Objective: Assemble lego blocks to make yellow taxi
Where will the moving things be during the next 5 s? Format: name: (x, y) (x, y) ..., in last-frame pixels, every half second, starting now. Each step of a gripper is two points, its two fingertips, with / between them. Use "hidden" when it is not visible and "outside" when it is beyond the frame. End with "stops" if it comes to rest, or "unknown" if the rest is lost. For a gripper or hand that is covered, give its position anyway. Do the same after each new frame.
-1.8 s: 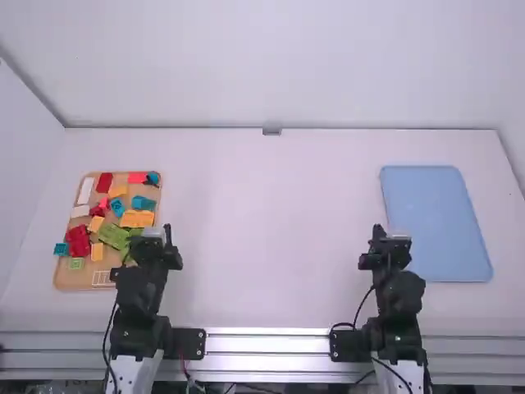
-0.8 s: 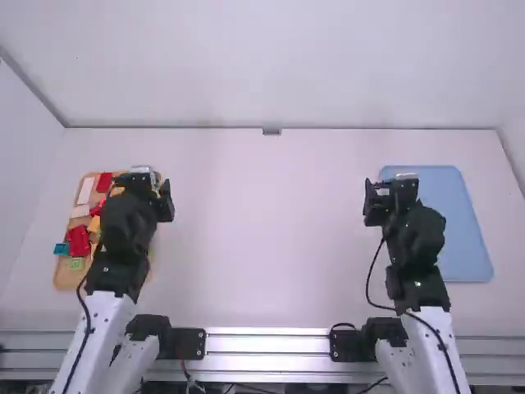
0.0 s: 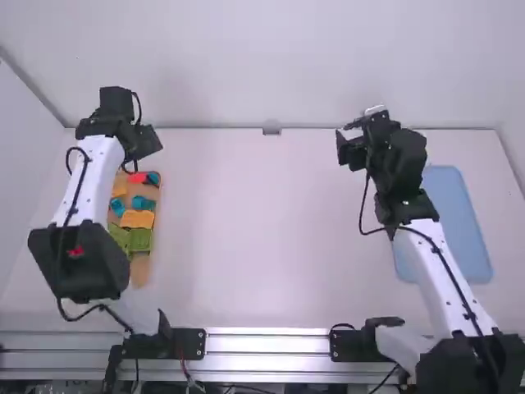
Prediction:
yellow lego car base with wheels: (137, 219) (137, 219) (137, 219) (137, 219) (137, 219) (137, 220) (137, 221) (137, 222) (136, 220) hidden (252, 195)
robot's left gripper: (119, 158)/(151, 144) (124, 184)/(149, 160) (131, 212)/(147, 185) (129, 226)/(143, 199) (135, 226)/(147, 204) (138, 229)/(148, 208) (140, 234)/(150, 213) (138, 233)/(147, 212) (140, 231)/(147, 217) (136, 218)/(145, 203) (206, 190)/(224, 190)
robot's right gripper: (338, 131)/(375, 119) (331, 124)/(370, 109) (329, 122)/(368, 106) (327, 120)/(366, 105) (326, 120)/(365, 105) (326, 120)/(365, 105) (326, 120)/(365, 105) (326, 120)/(365, 105) (326, 119)/(365, 104) (326, 120)/(365, 105) (326, 124)/(364, 109)

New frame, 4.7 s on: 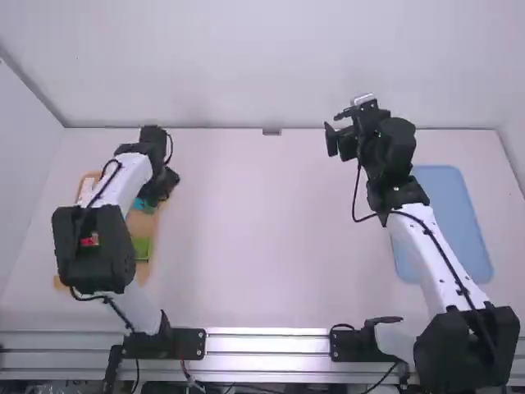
yellow lego car base with wheels: hidden (252, 195) (261, 214) (268, 229) stops
robot's left gripper: (152, 204)/(164, 190) (236, 196)/(248, 208) (262, 215)/(263, 233) (262, 219)/(263, 235) (259, 222)/(261, 243) (260, 208)/(264, 237) (244, 152)/(270, 170) (195, 147)/(228, 156) (117, 169)/(151, 160) (96, 193)/(128, 176) (65, 201)/(101, 179)
robot's right gripper: (326, 122)/(364, 107) (326, 124)/(364, 109) (325, 130)/(362, 115) (325, 130)/(362, 115) (325, 130)/(362, 115) (325, 130)/(362, 115) (325, 129)/(363, 114) (325, 129)/(363, 115) (325, 129)/(363, 115) (326, 127)/(364, 112) (336, 124)/(375, 111)

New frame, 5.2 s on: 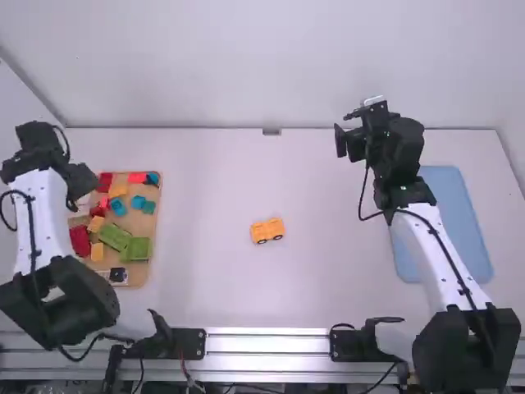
small yellow lego brick: (96, 224) (96, 224) (96, 224) (96, 224) (96, 225) hidden hidden hidden (142, 156) (228, 149) (243, 147)
robot's left gripper: (48, 207)/(86, 186) (45, 211)/(82, 195) (75, 218)/(96, 218) (84, 226)/(101, 229) (90, 227)/(103, 229) (91, 227)/(106, 228) (94, 229)/(105, 230) (94, 223)/(103, 223) (131, 161)/(139, 166) (224, 147)/(229, 155) (259, 152)/(262, 161)
robot's right gripper: (336, 124)/(375, 111) (331, 123)/(369, 109) (326, 122)/(365, 107) (326, 122)/(364, 107) (326, 122)/(364, 107) (326, 122)/(365, 107) (326, 122)/(365, 107) (326, 122)/(364, 107) (307, 120)/(340, 99) (279, 138)/(290, 110) (263, 159)/(259, 129)

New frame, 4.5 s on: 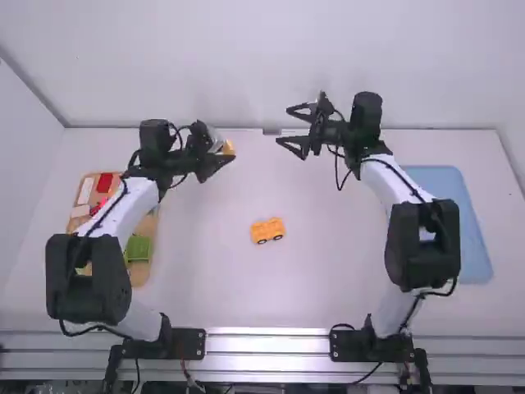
small yellow lego brick: (228, 149) (243, 147) (258, 146) (253, 147) (254, 149) (263, 144) (271, 140) (287, 155) (306, 193) (307, 219) (306, 224)
robot's left gripper: (224, 147)/(229, 155) (259, 152)/(262, 161) (260, 143)/(263, 153) (256, 147)/(259, 156) (258, 149)/(260, 159) (258, 149)/(260, 159) (255, 141)/(262, 170) (237, 145)/(256, 166) (227, 138)/(250, 158) (221, 136)/(245, 156) (221, 137)/(245, 157)
robot's right gripper: (279, 138)/(290, 110) (263, 159)/(259, 129) (259, 159)/(254, 135) (257, 160)/(252, 136) (254, 157)/(251, 141) (253, 154)/(250, 145) (252, 140)/(253, 131) (280, 146)/(289, 142) (304, 198)/(313, 197) (297, 213)/(306, 212) (304, 215)/(313, 218)

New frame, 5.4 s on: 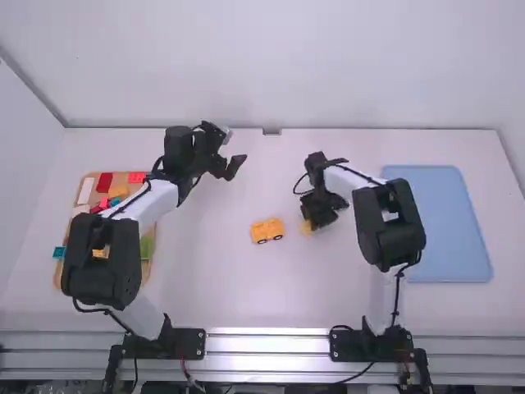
robot's left gripper: (221, 137)/(245, 156) (221, 137)/(246, 156) (221, 138)/(246, 156) (221, 138)/(246, 156) (221, 138)/(246, 156) (221, 139)/(245, 158) (220, 142)/(245, 160) (214, 143)/(240, 159) (203, 142)/(231, 157) (202, 145)/(230, 159) (216, 158)/(239, 179)
robot's right gripper: (308, 220)/(313, 227) (312, 219)/(314, 227) (308, 220)/(309, 228) (309, 210)/(313, 237) (307, 209)/(312, 235) (305, 152)/(321, 182) (283, 125)/(297, 159) (275, 132)/(286, 168) (299, 151)/(332, 159) (302, 160)/(321, 131) (298, 183)/(303, 153)

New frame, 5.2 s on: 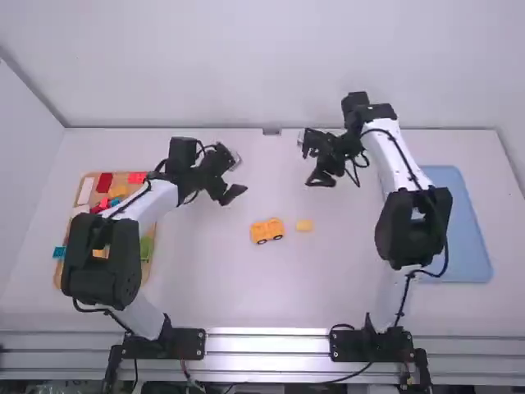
robot's left gripper: (230, 163)/(246, 188) (250, 176)/(255, 207) (253, 195)/(258, 226) (258, 205)/(264, 236) (259, 209)/(265, 238) (266, 218)/(272, 246) (262, 217)/(270, 244) (262, 218)/(270, 245) (263, 218)/(270, 246) (263, 219)/(270, 246) (264, 223)/(269, 244)
robot's right gripper: (307, 183)/(310, 155) (302, 182)/(309, 157) (307, 209)/(309, 183) (304, 227)/(307, 200) (302, 238)/(305, 209) (305, 238)/(307, 211) (301, 237)/(303, 215) (304, 232)/(306, 213) (305, 232)/(305, 218) (303, 227)/(303, 218) (303, 226)/(303, 218)

